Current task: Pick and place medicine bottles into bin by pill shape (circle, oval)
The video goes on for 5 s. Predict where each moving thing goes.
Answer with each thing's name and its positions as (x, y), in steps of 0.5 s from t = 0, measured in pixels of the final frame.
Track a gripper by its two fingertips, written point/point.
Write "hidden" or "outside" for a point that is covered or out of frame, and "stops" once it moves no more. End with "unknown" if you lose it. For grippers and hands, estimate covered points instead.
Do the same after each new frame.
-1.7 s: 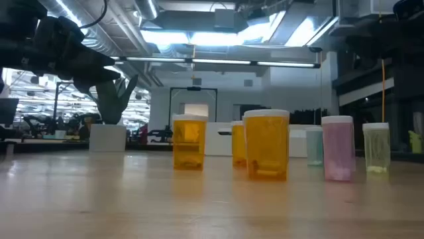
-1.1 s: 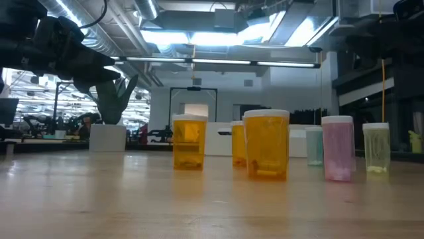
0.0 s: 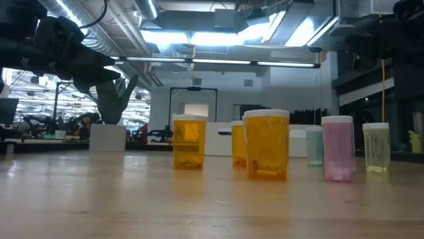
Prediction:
robot's left gripper: (121, 77)/(115, 65) (121, 77)/(115, 65) (121, 77)/(115, 65) (121, 77)/(115, 65) (121, 77)/(116, 65) (123, 70)/(122, 58) (121, 67)/(124, 56) (121, 67)/(124, 56) (121, 66)/(124, 55) (131, 51)/(129, 35) (175, 71)/(175, 63)
robot's right gripper: (372, 30)/(349, 41) (372, 30)/(349, 41) (368, 26)/(348, 46) (361, 11)/(343, 31) (349, 27)/(336, 46) (334, 49)/(327, 64) (335, 29)/(328, 46) (341, 50)/(341, 65) (356, 87)/(356, 101) (358, 88)/(359, 102) (355, 89)/(356, 102)

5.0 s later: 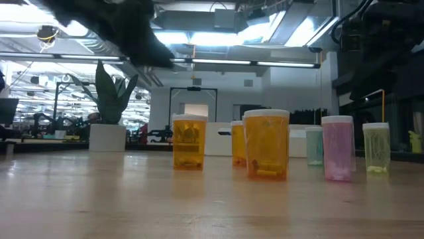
orange pill bottle with white cap: (189, 142) (189, 142) (189, 142) (196, 141) (201, 140) (204, 138) (223, 88) (234, 88) (235, 115) (234, 124) (233, 127)
robot's left gripper: (175, 71)/(175, 63) (164, 115)/(151, 111) (185, 131)/(175, 127) (195, 140)/(185, 136) (205, 133)/(196, 130) (206, 129)/(200, 127) (222, 84)/(224, 82) (231, 80)/(235, 78) (232, 116)/(237, 115) (232, 121)/(237, 120) (232, 121)/(236, 121)

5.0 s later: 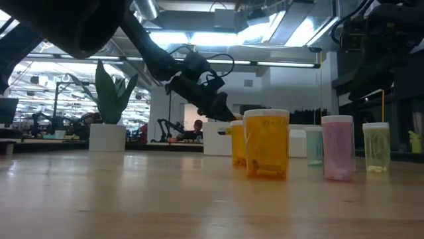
robot's left gripper: (232, 121)/(236, 121) (227, 126)/(231, 126) (227, 127)/(232, 127) (227, 127)/(232, 127) (227, 127)/(233, 127) (226, 95)/(234, 93) (225, 121)/(233, 119) (227, 127)/(234, 127) (226, 128)/(235, 129) (224, 129)/(234, 130) (226, 137)/(236, 137)

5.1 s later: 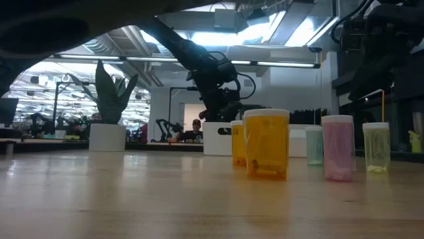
white bin with handle slot: (228, 139) (226, 139) (225, 139) (220, 139) (218, 139) (210, 139) (205, 139) stops
robot's left gripper: (225, 137)/(235, 137) (224, 142)/(235, 141) (222, 143)/(231, 143) (210, 147)/(217, 147) (212, 130)/(218, 129) (196, 131)/(199, 133) (198, 130)/(202, 131) (212, 122)/(217, 126) (206, 125)/(215, 127) (206, 134)/(217, 135) (206, 147)/(218, 147)

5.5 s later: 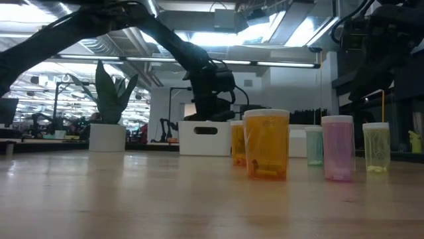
orange pill bottle with white cap: hidden (216, 108) (235, 55) (248, 23) (257, 22) (266, 29) (268, 31) (273, 40) (281, 72) (287, 100) hidden
robot's left gripper: (210, 145)/(217, 146) (214, 111)/(220, 111) (235, 49)/(236, 45) (249, 24)/(248, 16) (261, 28)/(260, 20) (266, 31)/(266, 23) (260, 35)/(261, 27) (209, 28)/(210, 24) (188, 42)/(189, 39) (169, 88)/(170, 89) (168, 100)/(168, 102)
robot's right gripper: (356, 91)/(355, 103) (355, 90)/(353, 101) (301, 35)/(296, 46) (274, 37)/(271, 47) (271, 14)/(266, 29) (271, 16)/(266, 29) (271, 16)/(267, 29) (270, 30)/(272, 41) (281, 63)/(289, 66) (274, 114)/(282, 116) (266, 131)/(275, 133)

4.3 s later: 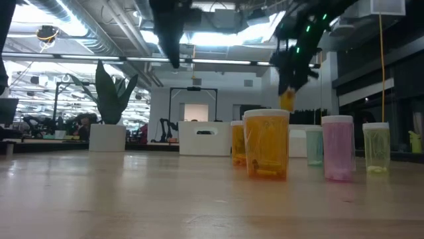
robot's left gripper: (176, 70)/(177, 69) (165, 100)/(166, 101) (169, 100)/(170, 102) (169, 100)/(171, 102) (169, 100)/(171, 102) stops
robot's right gripper: (281, 98)/(290, 100) (269, 128)/(277, 130) (266, 133)/(276, 134) (267, 126)/(278, 128) (289, 87)/(296, 93) (311, 102)/(309, 109) (297, 124)/(295, 126) (285, 136)/(285, 136) (276, 135)/(275, 134) (265, 140)/(265, 139) (264, 140)/(264, 139)

